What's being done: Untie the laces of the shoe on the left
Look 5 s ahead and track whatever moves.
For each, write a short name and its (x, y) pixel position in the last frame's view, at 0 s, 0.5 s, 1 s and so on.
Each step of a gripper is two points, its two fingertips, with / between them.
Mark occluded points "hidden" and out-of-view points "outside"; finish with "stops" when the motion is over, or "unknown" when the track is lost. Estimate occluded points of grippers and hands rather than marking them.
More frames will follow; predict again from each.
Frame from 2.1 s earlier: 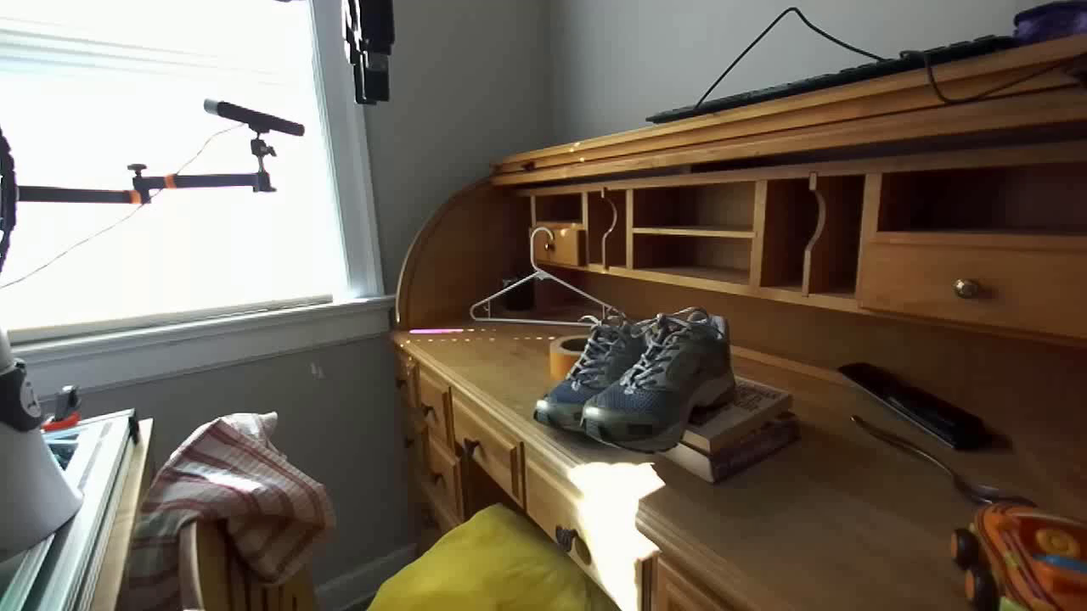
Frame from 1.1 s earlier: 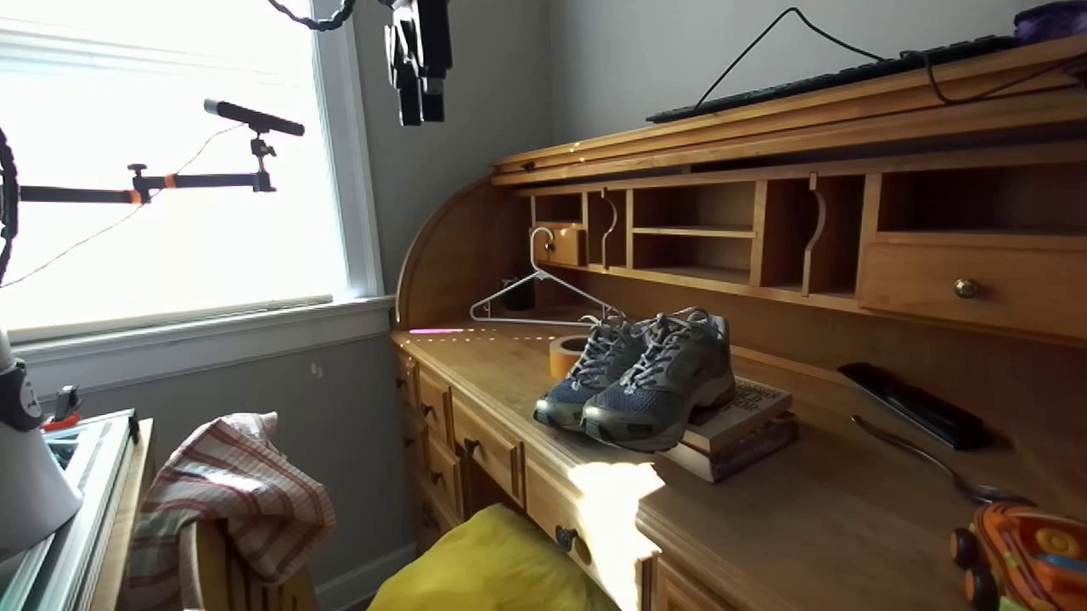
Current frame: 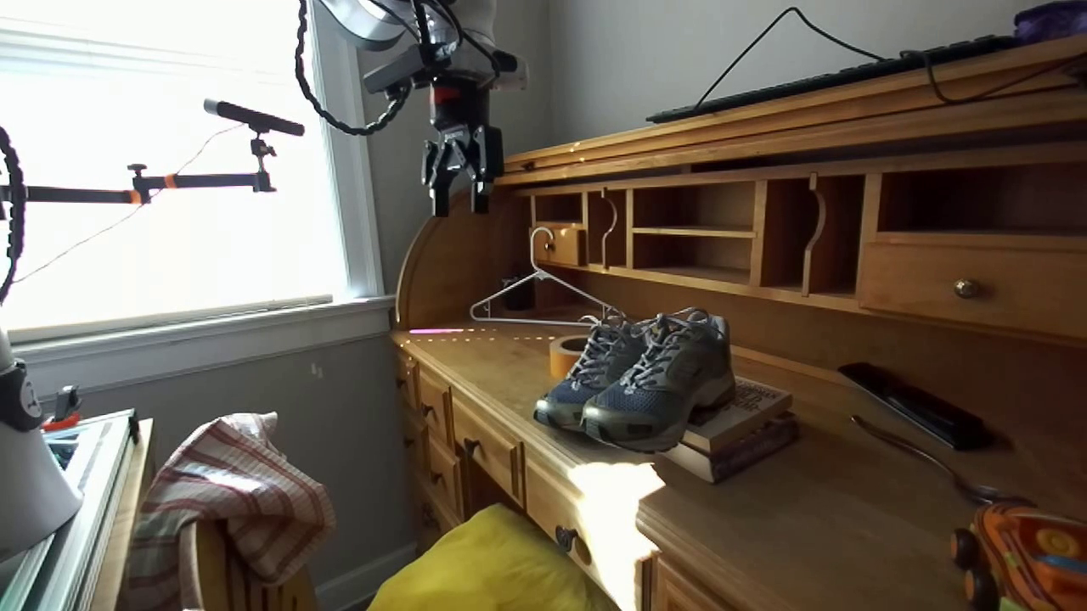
gripper: (481, 215)/(444, 218) (483, 216)/(445, 219) (525, 219)/(496, 223) (560, 262)/(536, 262) (586, 298)/(568, 289) (595, 316)/(579, 302) (600, 324)/(592, 308) (593, 326)/(587, 308) (579, 323)/(574, 305) (582, 335)/(577, 316) (588, 342)/(584, 331)

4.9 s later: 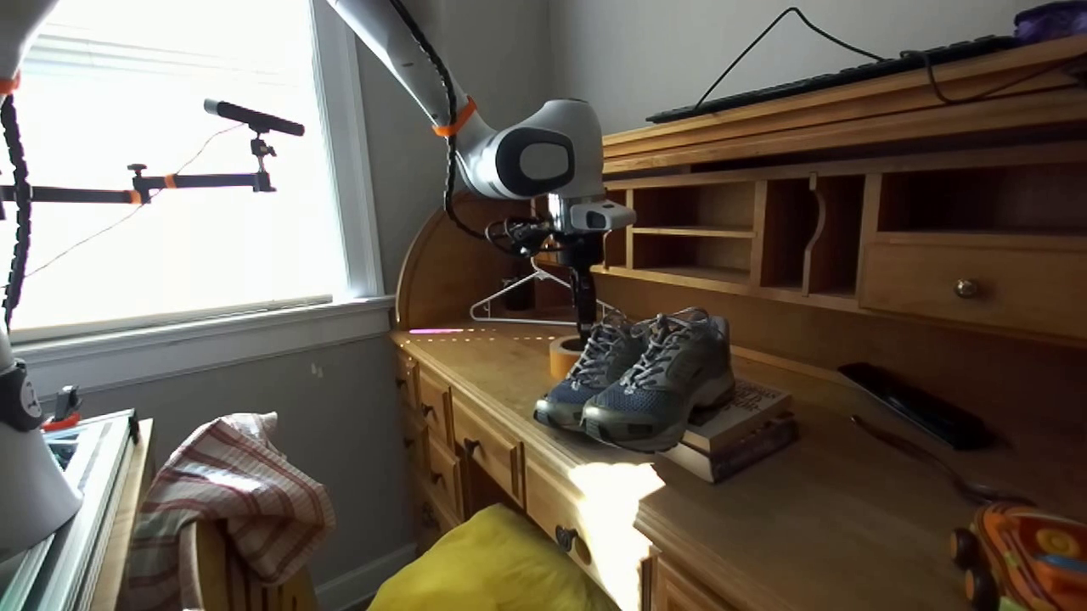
gripper: (588, 342)/(584, 331) (591, 333)/(584, 318) (593, 328)/(585, 312) (598, 340)/(592, 327) (598, 340)/(594, 327) (600, 342)/(599, 337) (590, 330)/(588, 328) (579, 296)/(559, 292) (597, 303)/(555, 302) (612, 313)/(561, 319) (616, 315)/(564, 322)

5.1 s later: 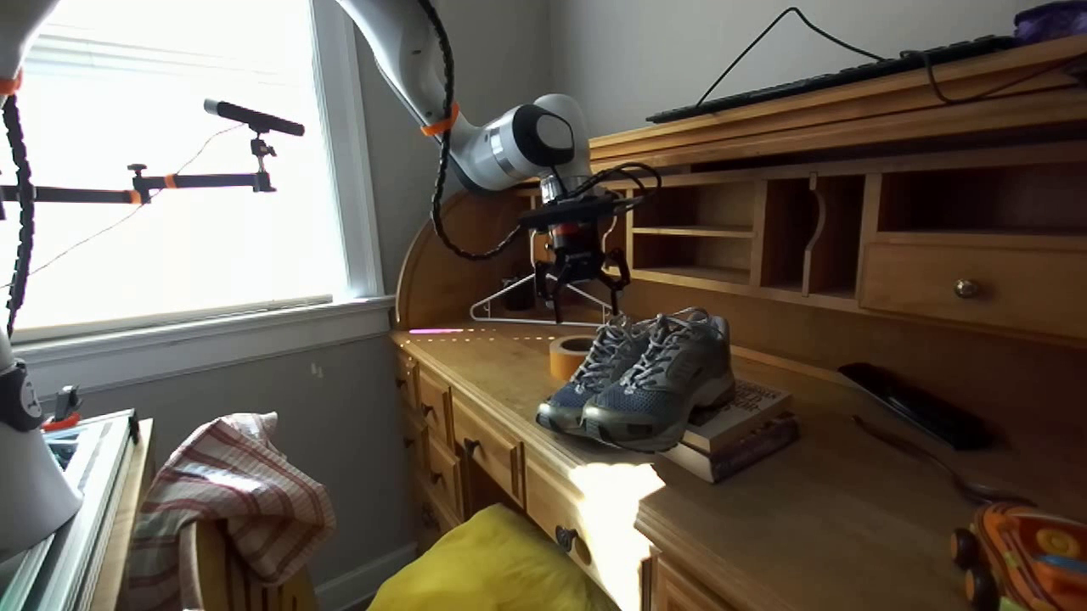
gripper: (616, 315)/(564, 322) (623, 315)/(571, 325) (614, 330)/(570, 339) (601, 342)/(586, 344) (596, 331)/(593, 332) (568, 298)/(565, 298) (540, 284)/(537, 284) (554, 274)/(524, 275) (561, 282)/(508, 281) (588, 304)/(532, 303) (614, 320)/(557, 321)

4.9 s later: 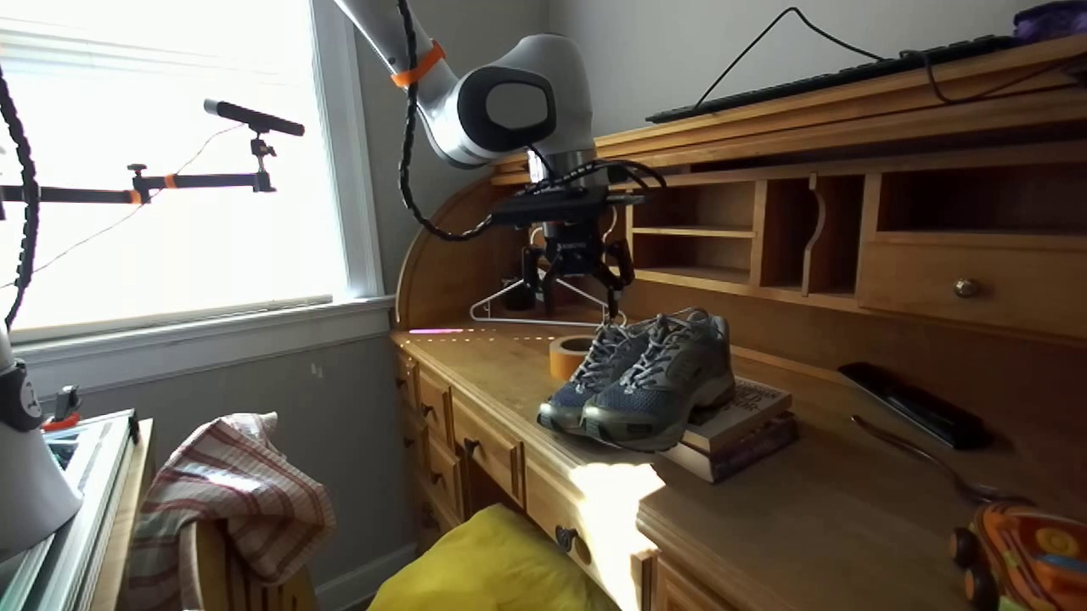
gray shoelace: (605, 346) (605, 346) (601, 347) (596, 348) (592, 349) (588, 348) (584, 347) stops
gripper: (612, 316)/(554, 317) (619, 324)/(562, 325) (619, 327)/(563, 324) (605, 335)/(551, 324) (593, 339)/(540, 320) (585, 331)/(535, 304) (573, 316)/(526, 285) (580, 316)/(531, 287) (600, 322)/(547, 301) (599, 332)/(545, 312) (589, 341)/(536, 320)

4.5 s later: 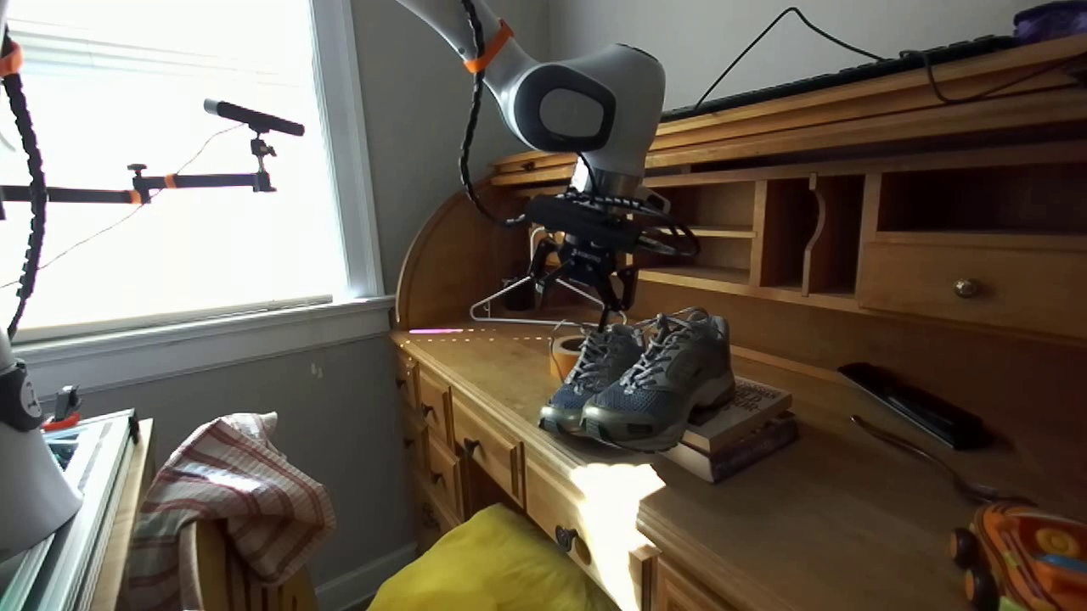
gripper: (600, 331)/(546, 311) (590, 340)/(536, 320) (575, 340)/(522, 317) (550, 335)/(498, 307) (536, 321)/(484, 292) (543, 308)/(489, 283) (572, 311)/(516, 295) (580, 321)/(524, 307) (578, 323)/(524, 309) (576, 324)/(522, 310) (576, 335)/(520, 322)

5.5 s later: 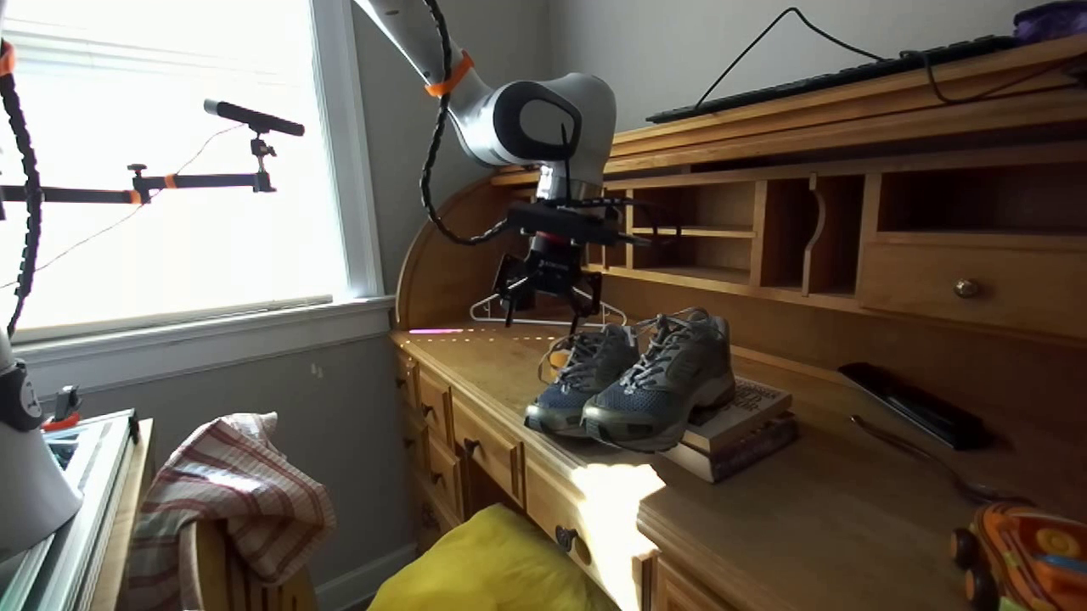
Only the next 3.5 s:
gripper: (569, 340)/(512, 328) (572, 344)/(512, 334) (576, 358)/(513, 348) (566, 356)/(501, 342) (543, 343)/(477, 324) (521, 349)/(452, 325) (530, 285)/(462, 272) (537, 249)/(479, 245)

